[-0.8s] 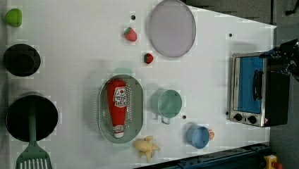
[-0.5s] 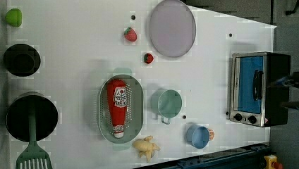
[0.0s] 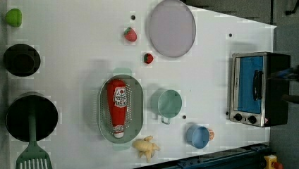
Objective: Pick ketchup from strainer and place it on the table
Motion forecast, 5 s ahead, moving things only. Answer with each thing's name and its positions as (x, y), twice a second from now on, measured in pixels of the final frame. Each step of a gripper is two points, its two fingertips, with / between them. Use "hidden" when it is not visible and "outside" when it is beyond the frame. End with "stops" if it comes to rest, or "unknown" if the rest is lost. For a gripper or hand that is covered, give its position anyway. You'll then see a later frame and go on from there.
red ketchup bottle: (117, 106) (117, 106) (117, 106) (117, 106) (117, 106) (117, 106) (115, 106) (122, 105) (141, 101) (184, 81) (228, 61)
black robot gripper: (269, 76)/(282, 98) (193, 93)/(217, 104) (153, 105)/(176, 112) (125, 113)/(147, 117) (113, 111)/(134, 114) (108, 106)/(128, 107) (106, 103)/(124, 104) (114, 100)/(129, 102) (132, 93)/(146, 97) (176, 74)/(190, 77) (220, 54)/(234, 57)

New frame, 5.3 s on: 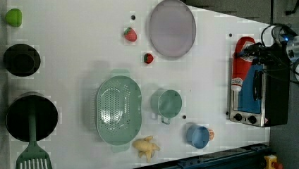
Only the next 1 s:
red ketchup bottle: (242, 62) (226, 74) (200, 87)
black robot gripper: (235, 54)/(247, 58) (219, 68)/(232, 72) (194, 81)/(206, 83)

